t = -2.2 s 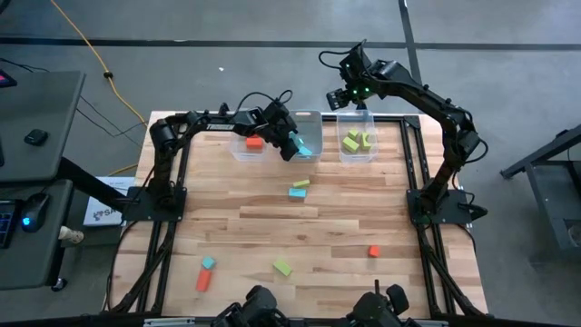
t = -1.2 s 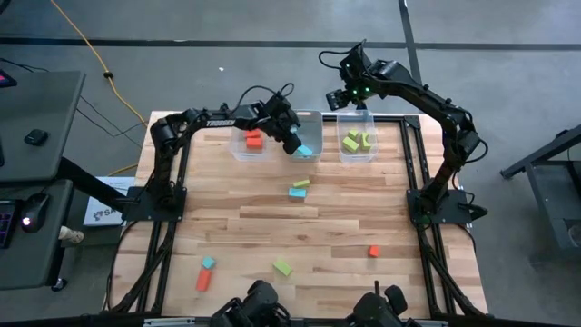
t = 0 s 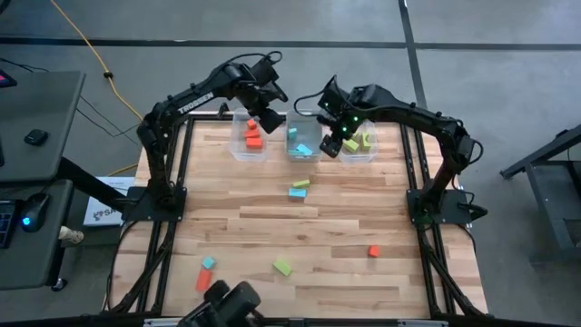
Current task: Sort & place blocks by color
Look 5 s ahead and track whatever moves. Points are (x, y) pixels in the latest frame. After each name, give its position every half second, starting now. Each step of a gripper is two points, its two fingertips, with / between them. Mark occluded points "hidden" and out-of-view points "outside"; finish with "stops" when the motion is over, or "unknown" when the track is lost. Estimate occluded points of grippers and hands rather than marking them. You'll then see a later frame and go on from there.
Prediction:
robot's left gripper: (267, 118)/(272, 124) (245, 120)/(251, 126) (226, 132)/(231, 139) (216, 141)/(220, 149) stops
robot's right gripper: (326, 148)/(332, 140) (323, 163)/(325, 153) (310, 166)/(310, 155) (304, 174)/(304, 163) (305, 183)/(304, 173) (304, 185)/(303, 175) (303, 186)/(303, 177) (304, 187)/(303, 178) (305, 185)/(305, 183) (304, 176)/(305, 174) (315, 135)/(316, 133)

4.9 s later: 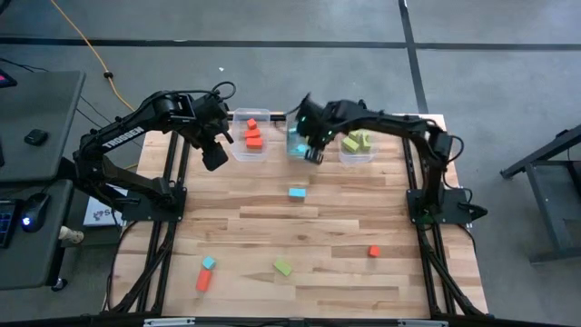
robot's left gripper: (216, 145)/(220, 153) (216, 145)/(220, 153) (215, 142)/(220, 150) (215, 142)/(219, 150) (215, 142)/(219, 150) (214, 142)/(219, 150) (213, 143)/(218, 151) (210, 143)/(216, 152) (212, 160)/(221, 165) (211, 186)/(220, 193) (200, 211)/(210, 218)
robot's right gripper: (311, 145)/(312, 143) (335, 114)/(336, 113) (346, 119)/(347, 118) (347, 128)/(349, 128) (345, 126)/(347, 125) (344, 126)/(347, 124) (342, 126)/(347, 124) (343, 120)/(349, 117) (344, 116)/(349, 113) (343, 117)/(349, 114) (338, 122)/(344, 119)

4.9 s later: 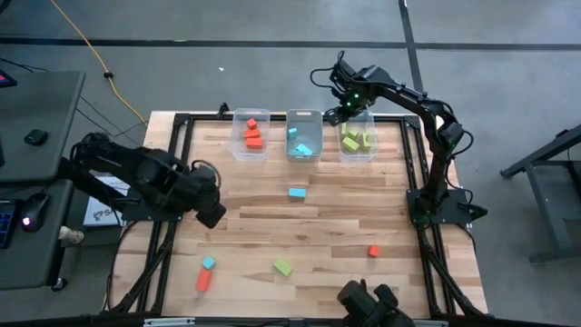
robot's left gripper: (203, 207)/(212, 214) (191, 233)/(201, 241) (185, 254)/(197, 260) (187, 266)/(199, 271) (190, 269)/(202, 273) (194, 276)/(206, 281) (197, 279)/(208, 283) (197, 278)/(208, 282) (199, 279)/(209, 282) (199, 281)/(203, 283) (205, 279)/(209, 281)
robot's right gripper: (340, 121)/(345, 118) (331, 131)/(336, 127) (328, 136)/(333, 132) (328, 136)/(333, 132) (326, 139)/(331, 135) stops

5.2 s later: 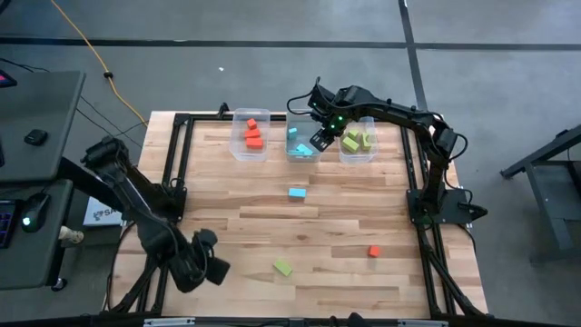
long red block: hidden (237, 215) (248, 161) (249, 121) (249, 108) (250, 109) (251, 118) (252, 127) (251, 129) stops
robot's left gripper: (216, 268)/(219, 270) (241, 216)/(244, 218) (247, 161)/(251, 163) (247, 120)/(251, 124) (249, 107)/(253, 111) (246, 115)/(249, 119) (247, 133)/(250, 136) (250, 129)/(252, 133) stops

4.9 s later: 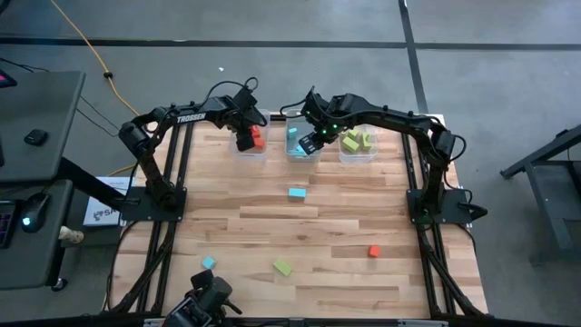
blue rectangular block: (297, 193) (297, 193) (297, 193) (297, 193) (297, 193) (297, 193) (297, 193) (298, 171) (300, 144) (302, 116) (304, 125)
robot's left gripper: (246, 127)/(248, 134) (242, 126)/(245, 133) (239, 108)/(242, 116) (231, 100)/(235, 108) stops
robot's right gripper: (314, 146)/(319, 142) (311, 150)/(317, 147) (303, 167)/(307, 163) (297, 181)/(301, 171) (296, 195)/(298, 183) (298, 198)/(300, 186) (299, 199)/(300, 189) (300, 195)/(301, 190) (297, 164)/(298, 160) (298, 122)/(301, 119) (305, 133)/(308, 130)

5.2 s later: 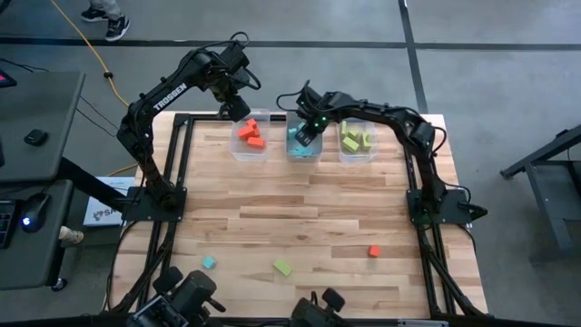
robot's left gripper: (231, 99)/(236, 106) (232, 98)/(236, 105) (230, 96)/(235, 103) (230, 96)/(235, 104) (230, 96)/(235, 104) (227, 103)/(233, 110) (225, 114)/(233, 120) (223, 148)/(229, 154) (206, 177)/(214, 184) (193, 194)/(201, 201) (186, 201)/(193, 209)
robot's right gripper: (306, 135)/(309, 131) (307, 139)/(309, 136) (305, 141)/(309, 136) (305, 142)/(309, 136) (304, 145)/(309, 139) (297, 130)/(302, 123) (306, 117)/(310, 109) (315, 113)/(320, 105) (317, 117)/(323, 109) (317, 119)/(323, 111) (316, 132)/(322, 124)

